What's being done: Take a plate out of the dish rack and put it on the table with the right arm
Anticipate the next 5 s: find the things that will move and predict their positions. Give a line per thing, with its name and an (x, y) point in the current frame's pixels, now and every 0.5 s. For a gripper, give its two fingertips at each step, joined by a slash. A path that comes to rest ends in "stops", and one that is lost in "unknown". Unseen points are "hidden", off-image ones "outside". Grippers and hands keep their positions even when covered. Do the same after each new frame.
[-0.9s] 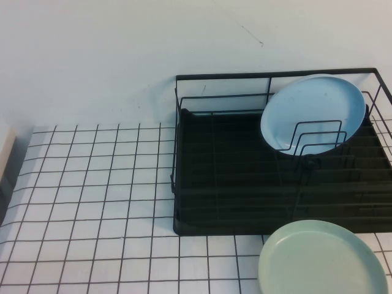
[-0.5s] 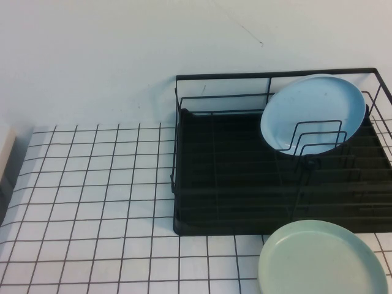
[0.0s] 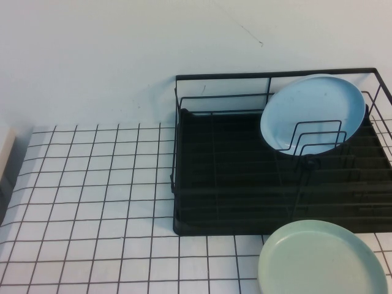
light blue plate: (313, 115) (313, 115) (313, 115) (313, 115) (313, 115) (313, 115) (313, 115) (313, 115) (310, 108) (331, 61) (332, 142)
right gripper: outside outside outside outside outside outside (378, 121)/(384, 119) (337, 99)/(345, 101) (323, 83)/(329, 86) (368, 24)/(371, 29) (370, 115)/(373, 121)

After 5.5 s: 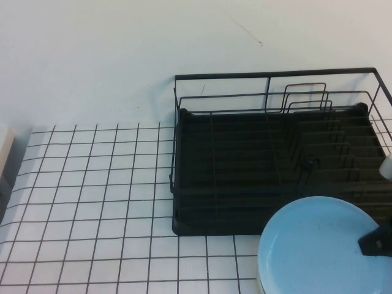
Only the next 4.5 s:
light blue plate: (327, 257) (328, 263) (325, 274) stops
right gripper: (359, 246)/(363, 252) (350, 249)/(358, 262) outside outside outside outside outside outside outside outside

